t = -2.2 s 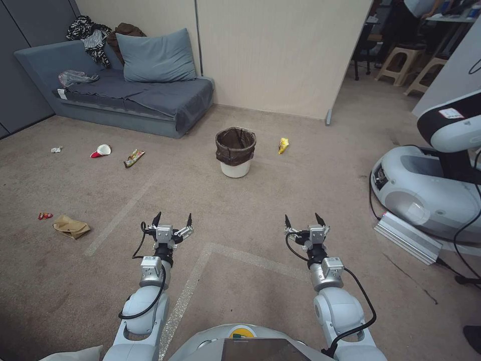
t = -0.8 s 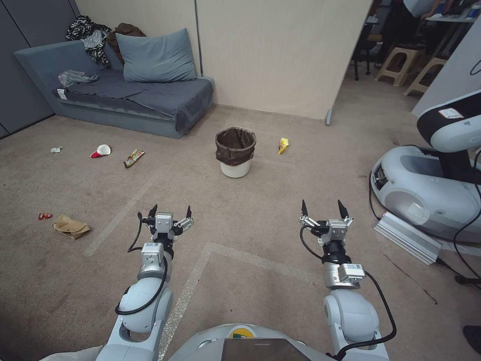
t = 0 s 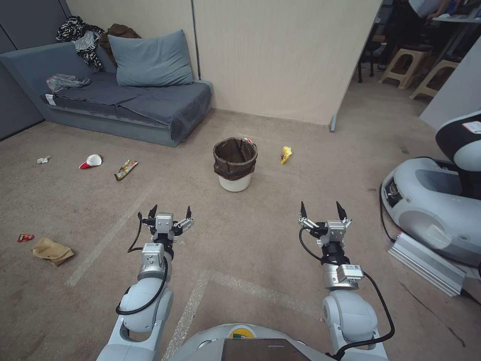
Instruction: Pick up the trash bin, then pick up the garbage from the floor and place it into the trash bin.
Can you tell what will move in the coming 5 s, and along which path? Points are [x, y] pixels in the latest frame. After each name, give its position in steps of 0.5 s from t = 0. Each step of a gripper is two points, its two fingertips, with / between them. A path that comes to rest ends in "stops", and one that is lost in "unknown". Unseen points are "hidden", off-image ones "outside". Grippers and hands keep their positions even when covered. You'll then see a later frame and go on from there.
white trash bin with dark liner: [235, 164] [236, 175] [236, 187] [237, 206] [238, 225] [238, 241] stops
yellow snack wrapper: [286, 155] [289, 163] [292, 172] [297, 185] [301, 198] [305, 208] stops
crushed red and white paper cup: [247, 144] [249, 151] [250, 159] [251, 171] [252, 182] [253, 191] stops
robot's left gripper: [159, 205]/[190, 205] [159, 205]/[190, 206] [159, 204]/[191, 205] [160, 204]/[192, 205] [161, 203]/[193, 205] [164, 203]/[196, 205] [192, 223]/[221, 225] [202, 232]/[227, 230] [199, 232]/[223, 229] [208, 237]/[226, 234] [215, 239]/[221, 238]

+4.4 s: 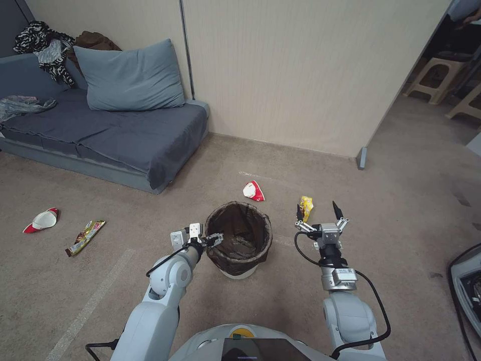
white trash bin with dark liner: [238, 241] [238, 242] [238, 242] [236, 242] [233, 233] [236, 223] [236, 223] [233, 221] [231, 219] [227, 215] [227, 215]
yellow snack wrapper: [305, 208] [306, 209] [306, 209] [306, 209] [305, 208] [305, 208] [307, 213] [310, 223] [312, 229] stops
robot's left gripper: [205, 236]/[226, 232] [214, 238]/[223, 237] [216, 241]/[217, 241] [212, 239]/[213, 239] [206, 225]/[206, 225] [204, 207]/[204, 207] [204, 206]/[204, 206] [202, 205]/[202, 205] [199, 204]/[199, 204] [195, 197]/[195, 197] [194, 195]/[194, 195]
robot's right gripper: [332, 202]/[298, 204] [332, 202]/[298, 205] [338, 201]/[303, 202] [344, 199]/[309, 198] [343, 198]/[307, 197] [339, 199]/[304, 198] [336, 199]/[303, 199] [335, 200]/[302, 199] [335, 198]/[301, 198] [334, 199]/[303, 198] [332, 212]/[305, 209]

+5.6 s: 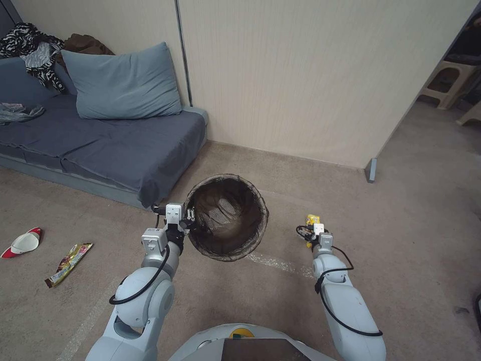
white trash bin with dark liner: [226, 217] [226, 218] [227, 218] [227, 219] [227, 219] [230, 222] [235, 227] [236, 226] [235, 225] [234, 224] [231, 224]
yellow snack wrapper: [313, 230] [313, 230] [310, 228] [307, 226] [310, 217] [303, 184] [253, 165] [223, 202] [222, 219] [224, 227] [224, 228]
robot's left gripper: [194, 198]/[194, 198] [194, 199]/[194, 199] [194, 199]/[194, 199] [194, 200]/[194, 200] [194, 200]/[194, 200] [197, 204]/[198, 204] [204, 209]/[204, 209] [205, 207]/[205, 207] [204, 206]/[204, 206] [202, 205]/[202, 205] [199, 205]/[199, 205]
robot's right gripper: [323, 227]/[300, 224] [320, 234]/[298, 231] [314, 236]/[301, 234] [309, 234]/[307, 234] [309, 233]/[309, 233] [308, 178]/[308, 178] [256, 190]/[256, 190] [231, 222]/[231, 222] [231, 220]/[226, 228] [241, 210]/[226, 234] [327, 171]/[292, 175]

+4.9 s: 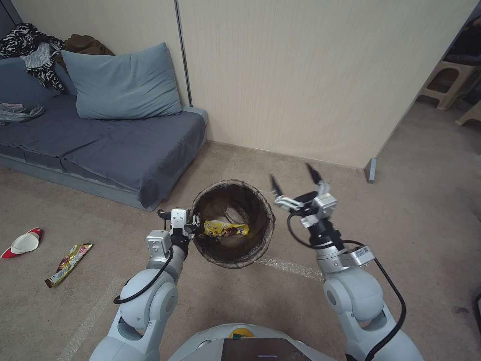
crushed red and white paper cup: hidden hidden [259, 208] [272, 211] [287, 215] [293, 218] [300, 221] [304, 223] stops
robot's right gripper: [301, 165]/[268, 178] [337, 199]/[303, 198] [331, 199]/[298, 199] [332, 197]/[299, 197] [334, 195]/[301, 195] [335, 191]/[302, 192] [325, 195]/[298, 195] [312, 198]/[290, 198] [309, 205]/[288, 206] [313, 204]/[292, 205] [314, 216]/[294, 217]

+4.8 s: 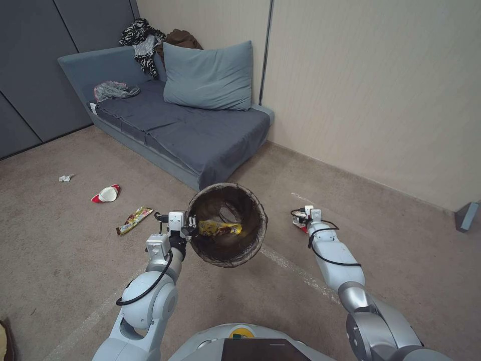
crushed red and white paper cup: [304, 223] [304, 220] [304, 218] [304, 215] [305, 202] [272, 169] [242, 177] [232, 200] [224, 221] [217, 230] [215, 229]
robot's right gripper: [314, 211]/[294, 212] [312, 218]/[294, 218] [306, 216]/[298, 216] [302, 216]/[302, 216] [304, 205]/[304, 205] [287, 158]/[287, 158] [236, 189]/[236, 189] [229, 210]/[229, 210] [230, 214]/[227, 217] [236, 211]/[221, 224] [248, 194]/[224, 214]

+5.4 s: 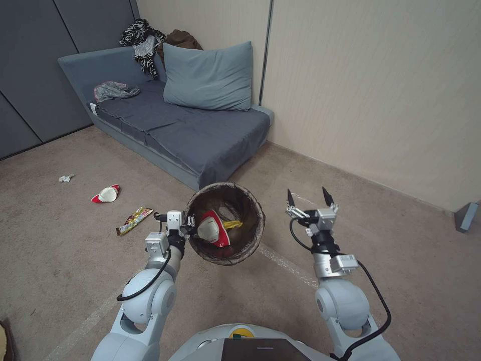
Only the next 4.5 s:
robot's right gripper: [315, 180]/[282, 183] [324, 198]/[292, 199] [321, 197]/[291, 198] [320, 197]/[290, 199] [322, 194]/[291, 197] [322, 193]/[291, 196] [327, 191]/[296, 193] [329, 191]/[298, 193] [332, 190]/[302, 192] [335, 191]/[304, 192]

